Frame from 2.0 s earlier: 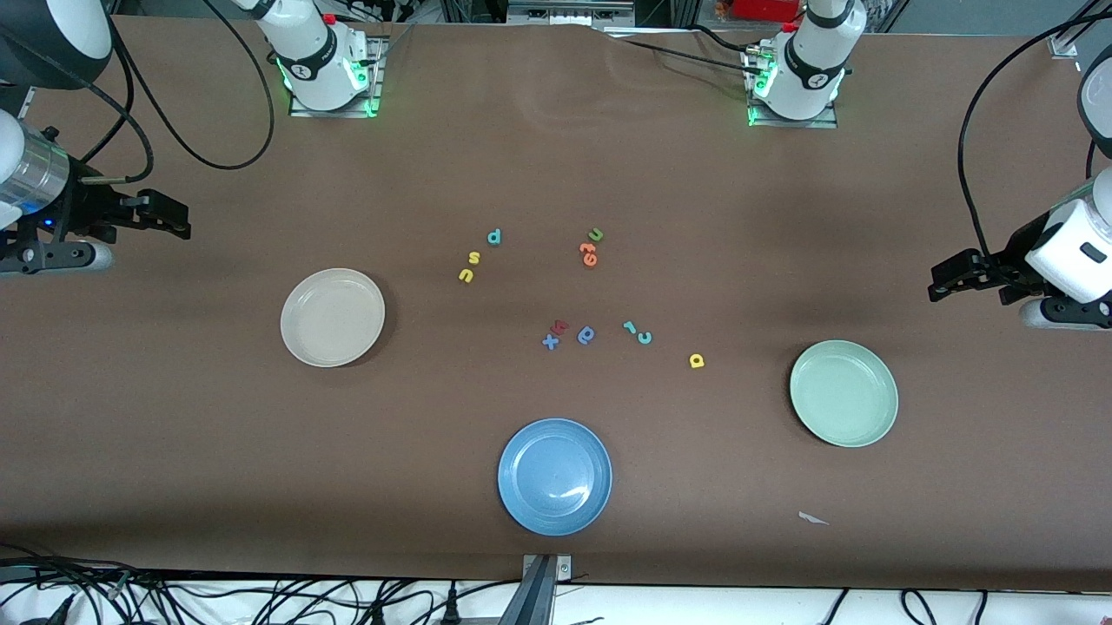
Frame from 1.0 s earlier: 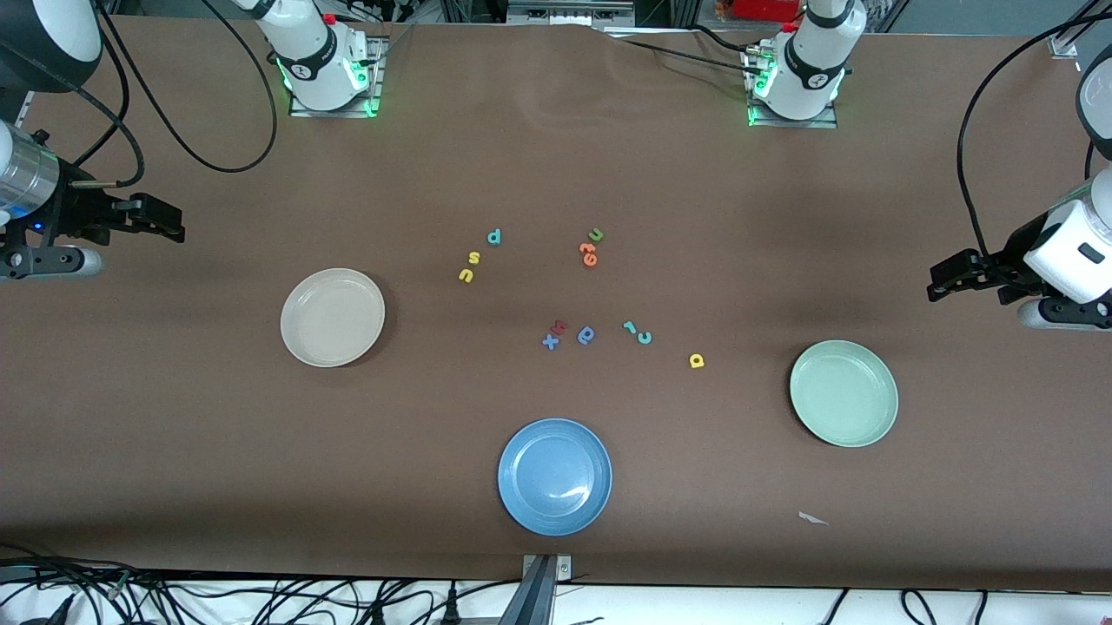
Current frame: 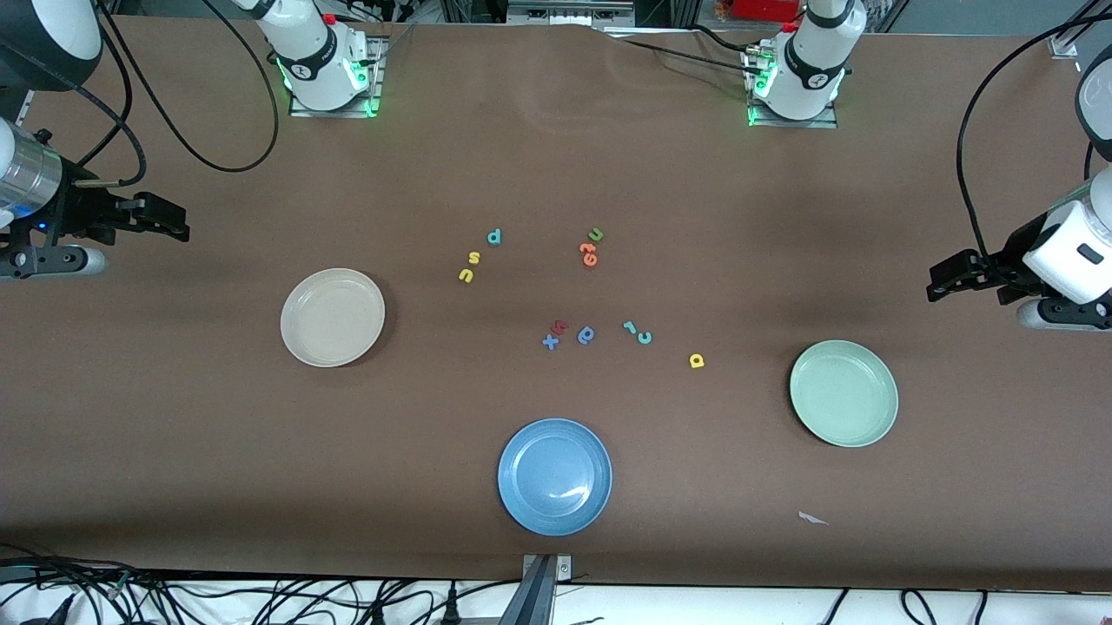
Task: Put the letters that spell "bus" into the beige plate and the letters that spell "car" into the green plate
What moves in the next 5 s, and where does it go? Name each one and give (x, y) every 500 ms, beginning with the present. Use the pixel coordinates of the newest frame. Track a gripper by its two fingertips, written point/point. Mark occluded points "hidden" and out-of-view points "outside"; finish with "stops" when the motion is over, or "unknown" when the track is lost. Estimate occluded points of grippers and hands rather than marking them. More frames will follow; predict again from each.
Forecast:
robot's left gripper: (932, 295)/(998, 297) (931, 295)/(997, 298) (931, 295)/(996, 298) (931, 295)/(996, 298) (931, 295)/(996, 298) (931, 295)/(996, 298) (930, 295)/(996, 298) (930, 295)/(996, 298) (930, 295)/(996, 298) (916, 294)/(982, 299) (893, 306)/(955, 309)

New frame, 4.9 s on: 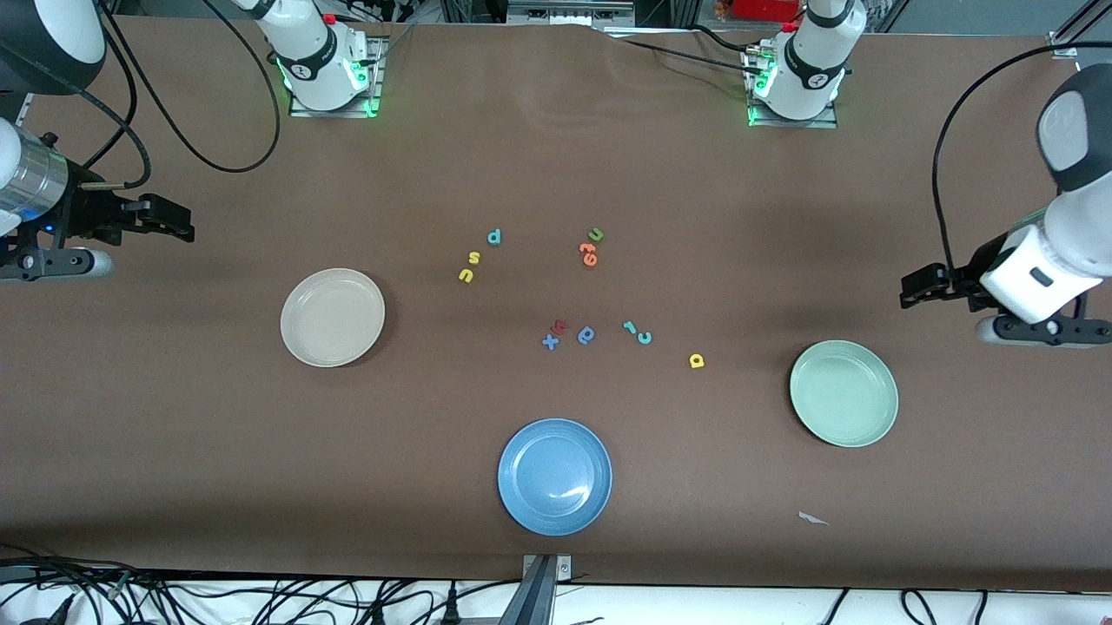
yellow letter a: (697, 361) (697, 361) hidden hidden hidden hidden hidden hidden (844, 403) stops
robot's left gripper: (906, 301)/(969, 304) (781, 336)/(837, 335) (689, 371)/(735, 366) (676, 373)/(719, 368) (677, 364)/(706, 362) (685, 364)/(699, 363) (716, 365)/(729, 364) (824, 377)/(839, 381) (777, 380)/(813, 381) (680, 372)/(722, 356) (629, 358)/(663, 331)
robot's right gripper: (124, 239)/(190, 236) (124, 239)/(190, 236) (140, 243)/(203, 239) (155, 252)/(215, 247) (206, 273)/(262, 265) (314, 290)/(365, 287) (375, 288)/(422, 291) (421, 286)/(467, 290) (430, 288)/(473, 291) (435, 283)/(478, 287) (447, 275)/(489, 279)

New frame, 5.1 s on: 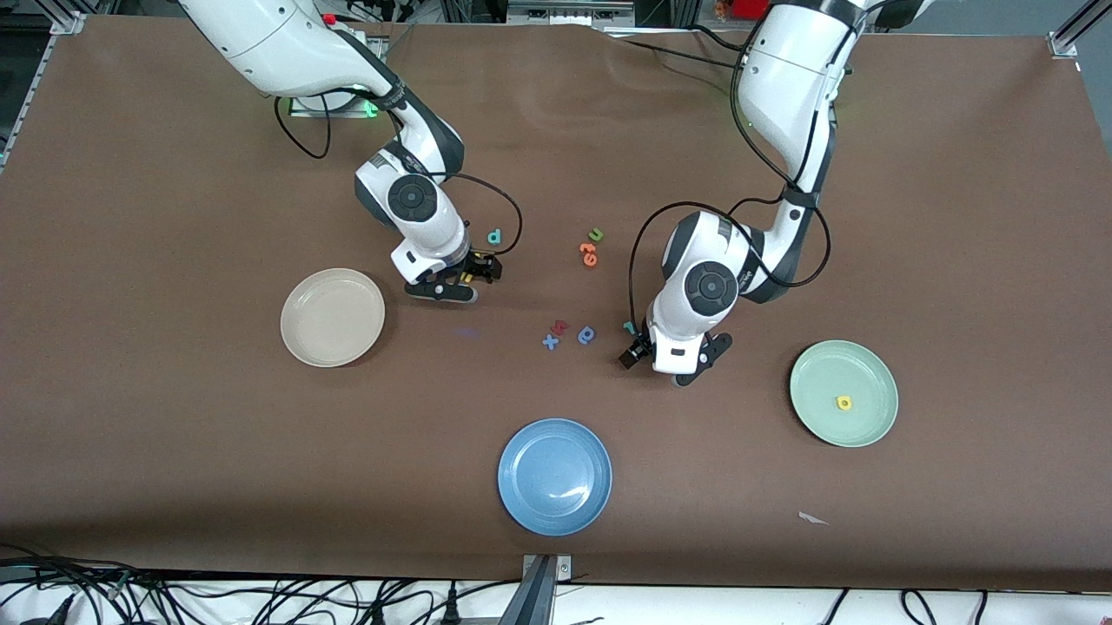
yellow letter u: (466, 274) (466, 274) (466, 274) hidden hidden hidden hidden hidden (308, 316) stops
robot's left gripper: (629, 357)/(661, 329) (624, 347)/(651, 320) (629, 342)/(644, 325) (635, 340)/(644, 330) (637, 342)/(646, 332) (684, 364)/(695, 355) (782, 378)/(797, 374) (835, 382)/(864, 385) (706, 379)/(753, 373) (621, 350)/(661, 331) (615, 338)/(650, 319)
robot's right gripper: (448, 275)/(489, 279) (454, 277)/(486, 280) (461, 278)/(479, 280) (462, 278)/(477, 279) (428, 278)/(444, 278) (345, 296)/(362, 294) (309, 303)/(327, 300) (302, 304)/(338, 298) (357, 288)/(399, 287) (421, 266)/(464, 270) (456, 256)/(498, 259)

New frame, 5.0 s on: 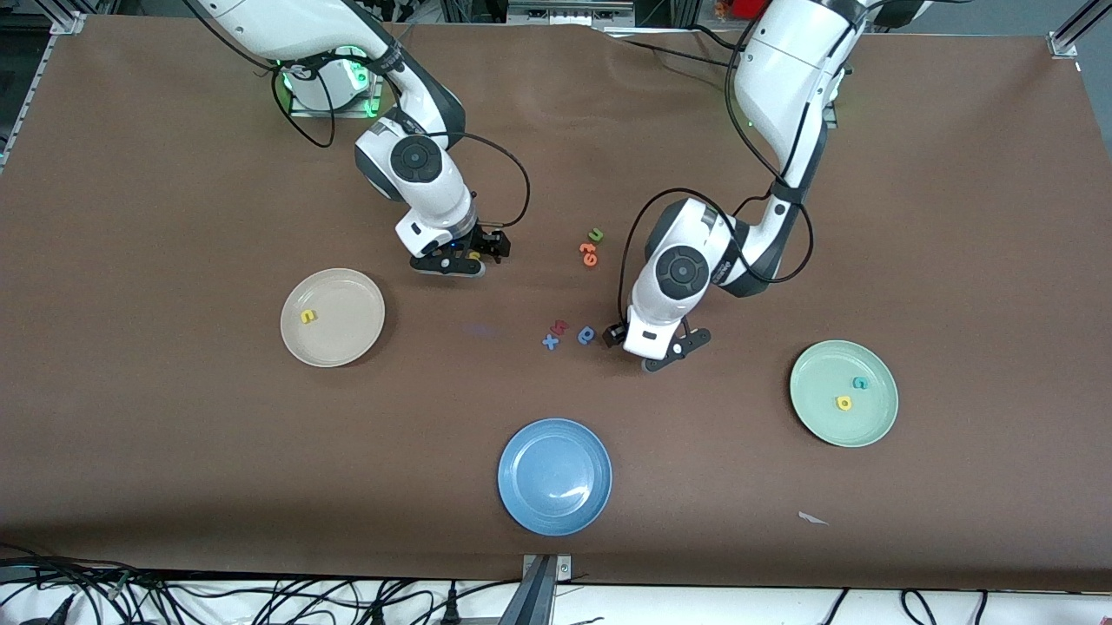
robot's left gripper: (615, 339)/(652, 319) (617, 331)/(639, 318) (623, 331)/(636, 324) (627, 331)/(634, 327) (701, 366)/(709, 363) (812, 377)/(820, 376) (818, 379)/(847, 384) (819, 388)/(874, 393) (852, 380)/(911, 382) (885, 340)/(950, 341) (910, 294)/(977, 295)
robot's right gripper: (455, 256)/(497, 259) (456, 254)/(497, 256) (450, 252)/(490, 253) (453, 253)/(490, 253) (456, 256)/(486, 255) (458, 257)/(485, 256) (460, 260)/(480, 259) (463, 261)/(476, 260) (455, 265)/(468, 265) (395, 283)/(410, 282) (347, 297)/(366, 293)

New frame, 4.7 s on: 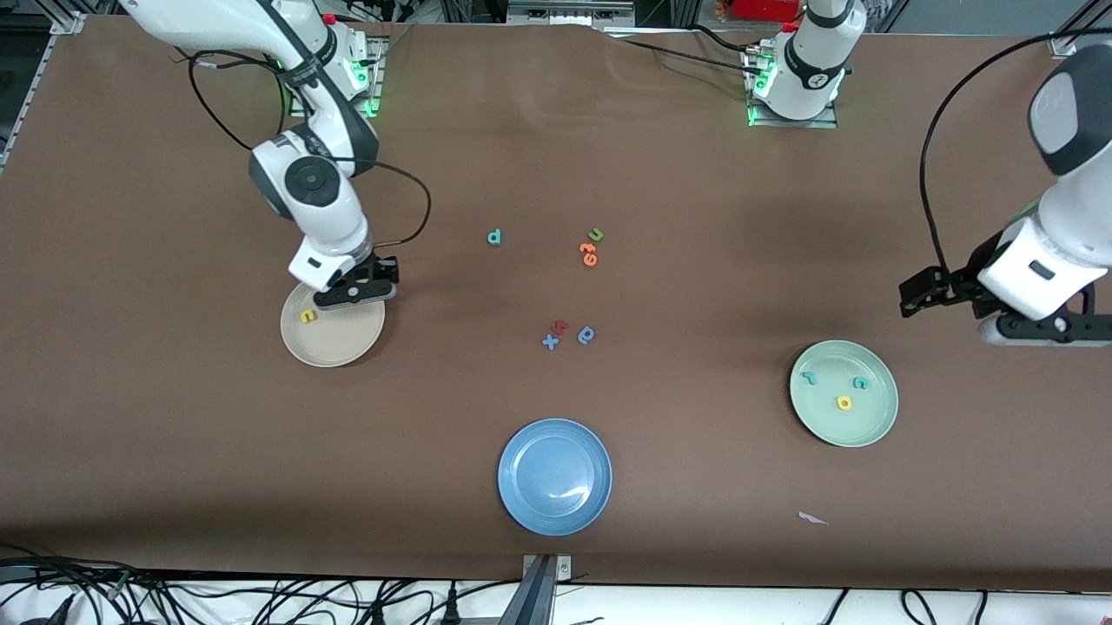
robot's right gripper: (362, 294)/(376, 291) (341, 297)/(375, 290) (364, 284)/(410, 280) (422, 260)/(466, 261) (465, 241)/(507, 241) (479, 235)/(520, 233) (478, 238)/(518, 236) (484, 241)/(513, 239) (492, 243)/(506, 242) (484, 248)/(497, 248) (405, 278)/(419, 277)

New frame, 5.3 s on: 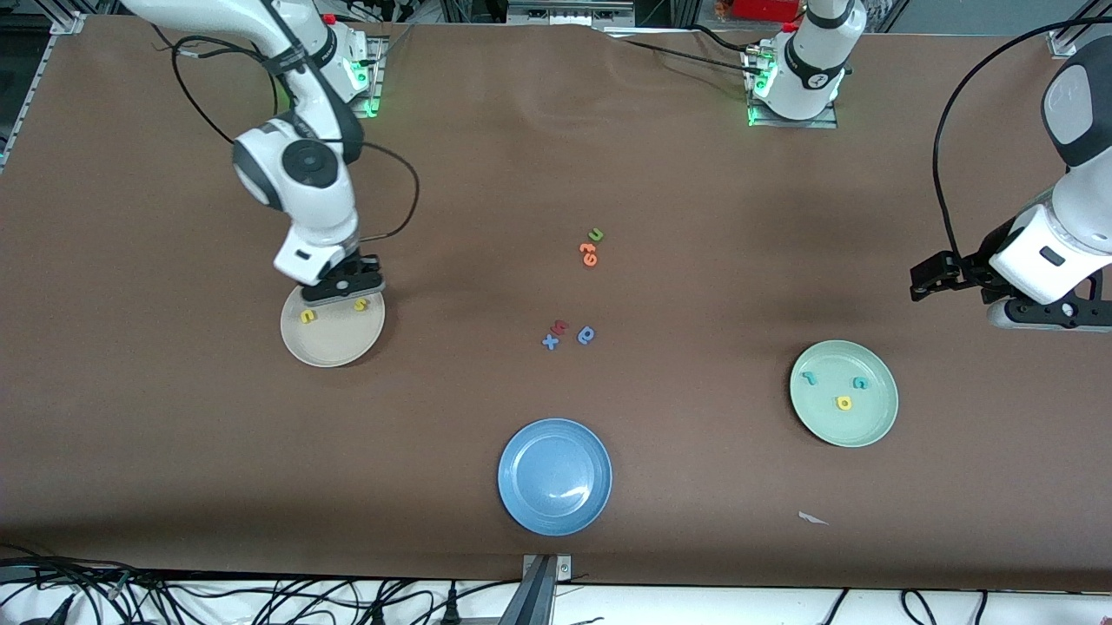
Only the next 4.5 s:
robot's right gripper: (337, 298)/(352, 295) (304, 304)/(328, 299) (297, 300)/(346, 293) (267, 283)/(324, 277) (191, 248)/(252, 240) (105, 244)/(171, 234) (115, 237)/(180, 226) (120, 236)/(185, 224) (95, 236)/(162, 226) (70, 237)/(141, 229)

